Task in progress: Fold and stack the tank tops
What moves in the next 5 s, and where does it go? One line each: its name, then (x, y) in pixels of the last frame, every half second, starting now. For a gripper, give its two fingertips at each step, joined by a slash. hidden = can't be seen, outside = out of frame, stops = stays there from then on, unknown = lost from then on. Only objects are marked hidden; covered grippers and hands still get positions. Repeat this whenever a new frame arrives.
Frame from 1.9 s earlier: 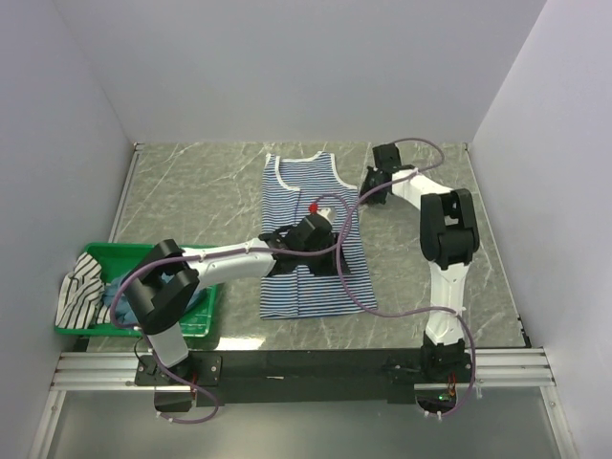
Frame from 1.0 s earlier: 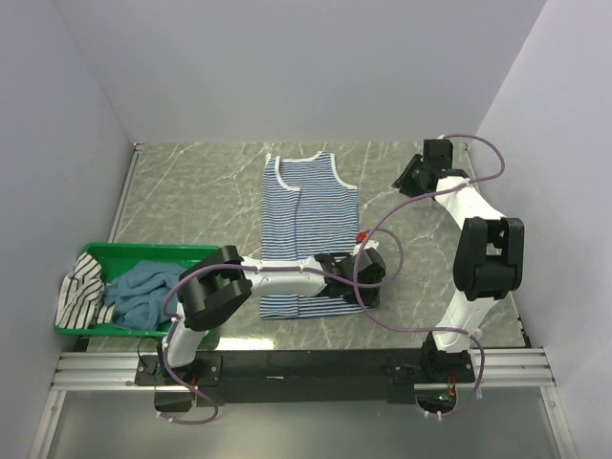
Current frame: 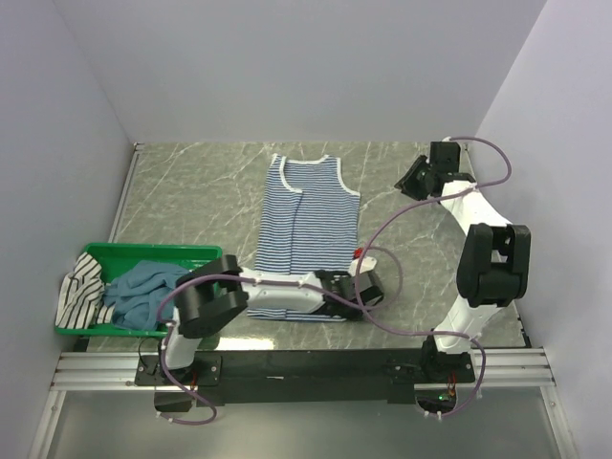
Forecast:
blue and white striped tank top: (306, 242) (304, 247) (304, 247) (304, 247) (317, 245) (326, 244) (320, 243) (313, 241) stops
robot's left gripper: (357, 314)/(357, 314) (339, 323)/(339, 323) (340, 324)/(340, 324) (339, 322)/(339, 322) (340, 318)/(340, 318) (349, 317)/(349, 317) (315, 303)/(315, 303) (290, 300)/(290, 300) (286, 305)/(286, 305) (276, 294)/(290, 291) (291, 274)/(292, 273)
robot's right gripper: (396, 186)/(401, 190) (356, 202)/(364, 206) (360, 205)/(367, 208) (362, 209)/(366, 211) (366, 205)/(366, 205) (388, 201)/(388, 201) (361, 187)/(361, 187) (339, 183)/(339, 183) (328, 184)/(329, 184) (327, 180)/(338, 184) (323, 189)/(323, 189)

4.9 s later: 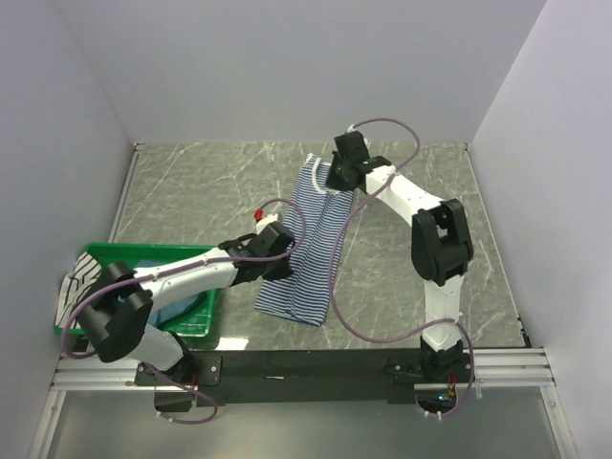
blue and white striped tank top: (309, 243) (316, 243) (322, 242) (328, 242) stops
robot's left gripper: (288, 272)/(291, 271) (300, 285)/(300, 285) (336, 283)/(336, 283) (337, 282)/(337, 282) (334, 284)/(334, 284) stops
robot's right gripper: (328, 185)/(328, 185) (320, 199)/(320, 199) (339, 184)/(340, 184) (344, 160)/(346, 161) (345, 190)/(345, 190) (341, 196)/(341, 196) (348, 199)/(349, 199) (346, 203)/(346, 203) (345, 210)/(345, 210) (341, 210)/(341, 210) (335, 200)/(335, 200)

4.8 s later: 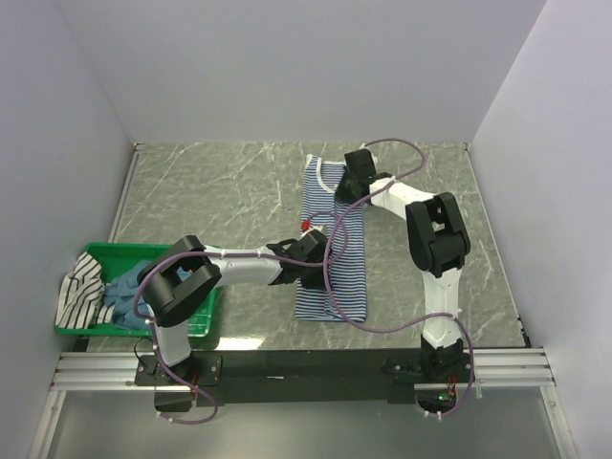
blue and white striped tank top: (332, 241) (331, 241) (328, 231) (328, 230) (328, 230) (328, 230) (330, 230) (329, 240) (324, 245) (320, 235) (318, 223)
robot's left gripper: (331, 287)/(331, 287) (330, 285)/(330, 285) (327, 267)/(332, 266) (289, 282)/(301, 278) (280, 306)/(296, 299) (289, 299)/(301, 293) (294, 298)/(301, 294) (302, 304)/(302, 304) (297, 325)/(297, 325) (285, 273)/(285, 273) (288, 219)/(288, 219)
robot's right gripper: (337, 199)/(337, 199) (334, 197)/(334, 197) (329, 183)/(337, 185) (349, 201)/(360, 205) (359, 285)/(371, 290) (357, 290)/(367, 295) (353, 297)/(361, 301) (358, 305)/(358, 305) (364, 322)/(364, 322) (356, 274)/(356, 274) (346, 220)/(346, 220)

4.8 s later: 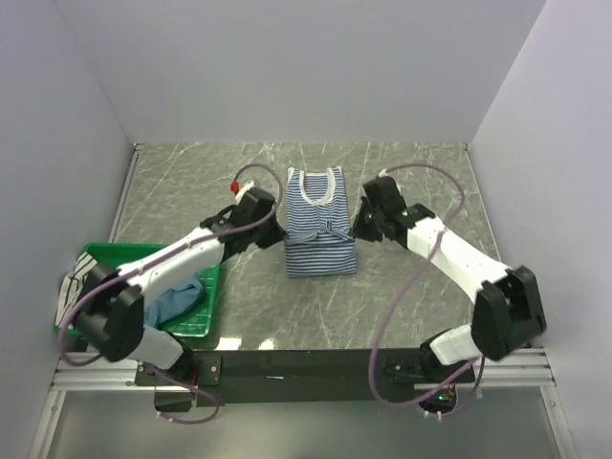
robot's left gripper: (286, 235)/(286, 235) (278, 212)/(292, 204) (300, 217)/(302, 216) (300, 264)/(300, 264) (288, 256)/(302, 249) (281, 275)/(298, 266) (280, 269)/(292, 259) (286, 266)/(292, 260) (288, 265)/(289, 264) stops
robot's right gripper: (351, 233)/(351, 233) (333, 204)/(347, 209) (335, 222)/(342, 223) (335, 255)/(339, 256) (340, 244)/(352, 247) (345, 265)/(356, 268) (345, 262)/(355, 267) (345, 262)/(355, 268) (346, 262)/(356, 269) (344, 260)/(354, 267) (347, 262)/(350, 263)

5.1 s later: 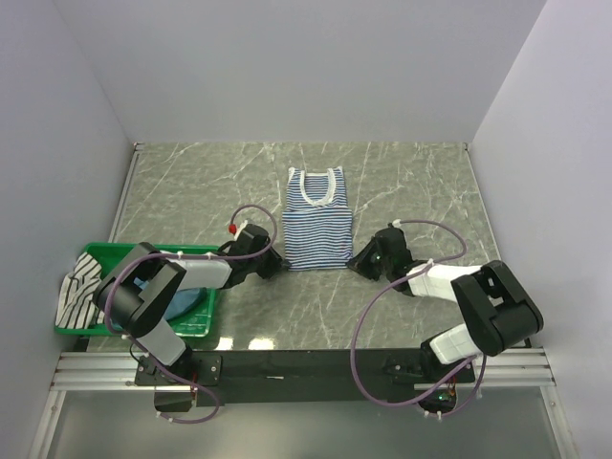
blue and white striped tank top: (318, 220) (320, 243) (317, 244) (316, 242) (317, 242) (321, 243) (325, 245) (327, 245) (334, 231) (369, 193) (400, 170)
robot's left gripper: (289, 264)/(289, 264) (290, 282)/(290, 282) (283, 267)/(283, 267) (280, 207)/(288, 198) (285, 207)/(285, 207) (299, 249)/(299, 249) (306, 256)/(306, 256) (309, 257)/(309, 257) (313, 248)/(318, 245) (275, 217)/(282, 214) (254, 236)/(261, 233)
robot's right gripper: (349, 264)/(349, 264) (352, 289)/(352, 289) (348, 267)/(348, 267) (344, 206)/(354, 212) (333, 224)/(344, 228) (334, 242)/(343, 245) (351, 226)/(368, 234) (352, 239)/(368, 246) (354, 231)/(354, 231) (391, 178)/(391, 178) (428, 168)/(428, 168)

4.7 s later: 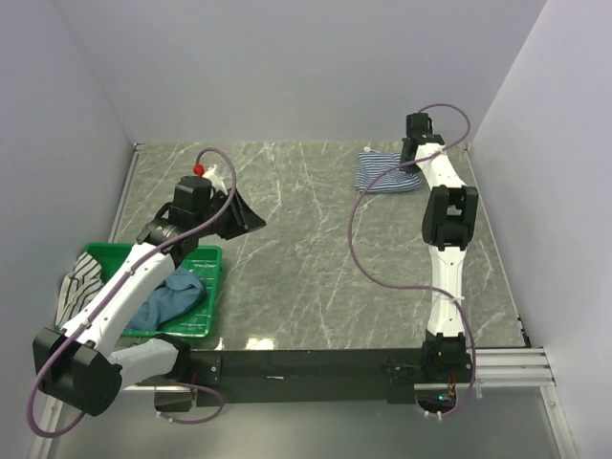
blue and white striped tank top: (389, 172) (410, 168) (421, 166) stops
plain blue tank top: (153, 296) (153, 296) (153, 296) (153, 296) (154, 297) (158, 268) (162, 215) (254, 149) (308, 235) (309, 269) (305, 272)
white tank top with black stripes: (83, 294) (83, 294) (83, 294) (83, 294) (83, 294) (93, 294) (110, 295) (116, 296) stops
robot's left gripper: (257, 226)/(265, 223) (258, 239)/(264, 237) (259, 242)/(266, 240) (255, 237)/(262, 234) (195, 254)/(206, 241) (182, 298)/(184, 295) (157, 217)/(157, 217) (249, 88)/(249, 88) (294, 277)/(294, 277) (283, 285)/(295, 278) (230, 246)/(239, 236)
robot's right gripper: (409, 172)/(409, 172) (434, 165)/(434, 165) (438, 156)/(455, 156) (438, 146)/(462, 151) (334, 204)/(359, 205) (321, 236)/(344, 235) (321, 229)/(343, 228) (339, 187)/(364, 190) (362, 213)/(386, 219) (314, 231)/(336, 230) (281, 239)/(295, 237)

